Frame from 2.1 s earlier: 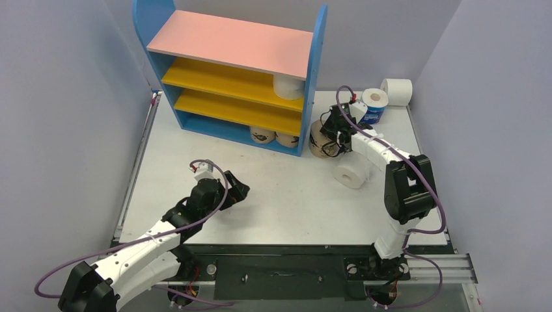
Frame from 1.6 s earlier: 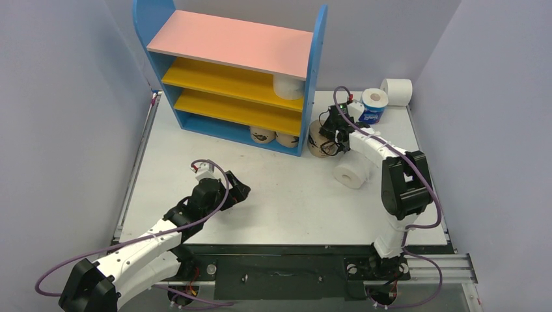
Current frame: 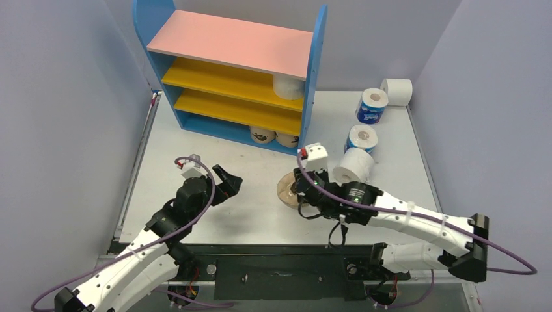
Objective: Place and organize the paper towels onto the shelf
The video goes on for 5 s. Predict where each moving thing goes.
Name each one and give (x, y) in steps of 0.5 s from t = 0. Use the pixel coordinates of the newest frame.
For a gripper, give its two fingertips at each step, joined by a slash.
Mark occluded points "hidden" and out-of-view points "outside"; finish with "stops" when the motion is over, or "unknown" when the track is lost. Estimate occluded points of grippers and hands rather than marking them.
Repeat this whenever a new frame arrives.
brown paper-wrapped roll: (293, 189) (278, 201) (273, 207) (272, 208) (272, 208) (272, 208) (272, 208) (272, 208) (271, 208) (267, 200) (247, 182)
robot's left gripper: (223, 188)/(241, 179) (218, 189)/(237, 180) (221, 196)/(240, 187) (222, 196)/(241, 187) (231, 194)/(252, 189) (248, 190)/(268, 192) (253, 195)/(272, 199) (256, 199)/(272, 203) (261, 200)/(272, 202) (258, 195)/(265, 196) (231, 177)/(238, 176)
robot's right gripper: (299, 185)/(308, 183) (279, 195)/(287, 191) (275, 200)/(283, 196) (269, 203)/(289, 193) (298, 189)/(319, 185) (310, 193)/(330, 193) (310, 193)/(329, 193) (311, 194)/(330, 194) (312, 194)/(331, 194) (314, 191)/(333, 192) (317, 191)/(336, 192)

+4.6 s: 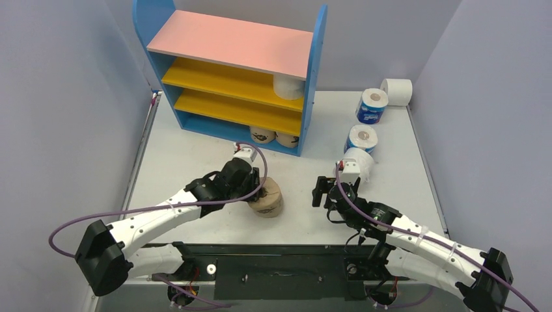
brown paper-wrapped roll: (266, 197) (240, 176) (226, 166) (224, 154) (225, 146) (226, 139) (226, 139) (230, 137) stops
robot's left gripper: (254, 190)/(261, 191) (225, 174)/(233, 172) (210, 167)/(216, 163) (211, 152)/(216, 148) (210, 143)/(215, 138) (213, 139)/(217, 134) (214, 138)/(219, 134) (219, 135)/(223, 130) (221, 131)/(228, 124) (218, 137)/(230, 124) (210, 128)/(227, 111)

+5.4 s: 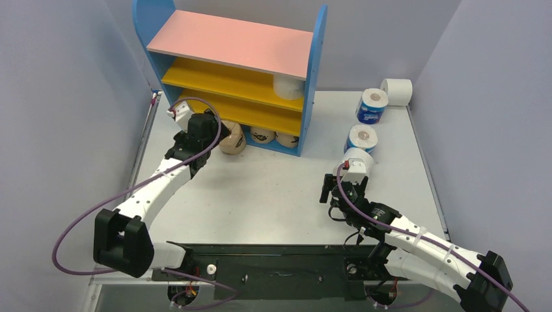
brown paper-wrapped roll: (230, 137) (230, 137) (230, 137) (230, 137) (231, 136) (234, 133) (235, 131) (235, 130) (236, 130) (236, 127) (236, 125)
robot's left gripper: (204, 142)/(224, 127) (210, 162)/(223, 151) (219, 166)/(221, 164) (221, 155)/(221, 155) (226, 149)/(226, 149) (228, 140)/(228, 140) (225, 140)/(225, 140) (230, 142)/(230, 142) (235, 143)/(235, 143) (235, 139)/(235, 139) (235, 138)/(235, 138)

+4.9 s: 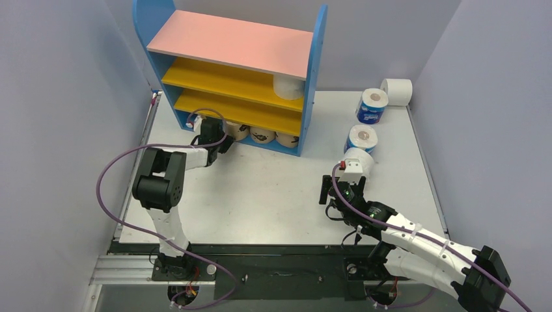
white paper roll: (354, 168) (354, 168) (354, 168) (354, 168) (354, 168) (354, 168) (354, 168) (354, 168) (351, 169) (341, 169) (334, 171)
robot's left gripper: (235, 138)/(235, 138) (235, 134)/(235, 134) (235, 135)/(235, 135) (230, 134)/(230, 134) (238, 144)/(240, 142) (233, 169)/(244, 165) (245, 186)/(259, 184) (248, 192)/(261, 190) stops
robot's right gripper: (324, 189)/(343, 190) (324, 189)/(343, 190) (324, 189)/(344, 190) (324, 189)/(344, 190) (324, 185)/(346, 187) (342, 167)/(364, 175) (381, 151)/(397, 169) (367, 146)/(379, 161) (355, 152)/(369, 165) (341, 159)/(356, 171) (344, 157)/(360, 169)

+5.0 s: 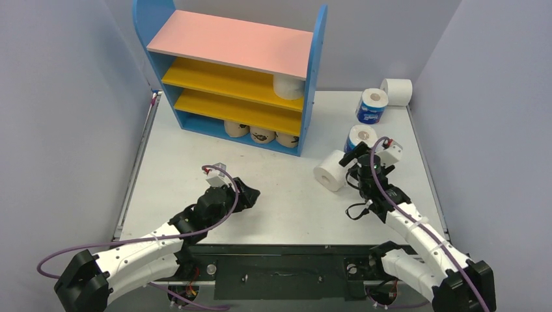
white paper roll: (334, 171) (334, 171) (334, 171) (326, 175) (320, 179) (319, 179) (311, 180) (310, 180) stops
robot's right gripper: (347, 154)/(363, 167) (347, 150)/(362, 161) (340, 154)/(355, 163) (324, 166)/(339, 172) (323, 171)/(339, 177) (325, 170)/(341, 176) (305, 182)/(320, 186) (316, 180)/(331, 186) (314, 177)/(326, 184) (309, 177)/(319, 183) (308, 176)/(318, 181)

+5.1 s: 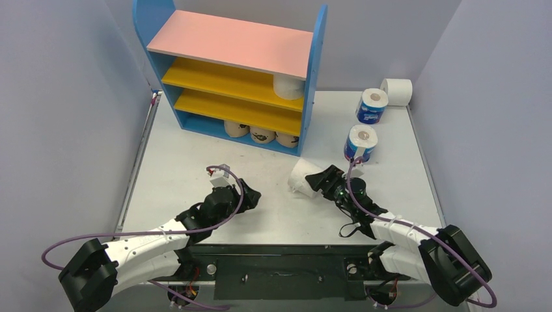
white paper roll: (306, 178) (308, 178) (308, 183) (304, 192) (301, 203) (298, 209) hidden (298, 209) stops
robot's left gripper: (247, 197)/(260, 194) (246, 196)/(259, 193) (244, 194)/(256, 191) (230, 190)/(244, 186) (228, 191)/(242, 187) (229, 193)/(243, 189) (225, 195)/(246, 189) (242, 186)/(263, 185) (274, 198)/(294, 205) (277, 196)/(296, 206) (282, 198)/(296, 204)
robot's right gripper: (308, 177)/(318, 183) (307, 179)/(313, 182) (309, 182)/(317, 183) (299, 199)/(308, 193) (295, 217)/(301, 209) (289, 224)/(299, 210) (288, 211)/(306, 193) (323, 183)/(344, 187) (322, 180)/(341, 185) (324, 182)/(343, 188) (326, 185)/(344, 191)

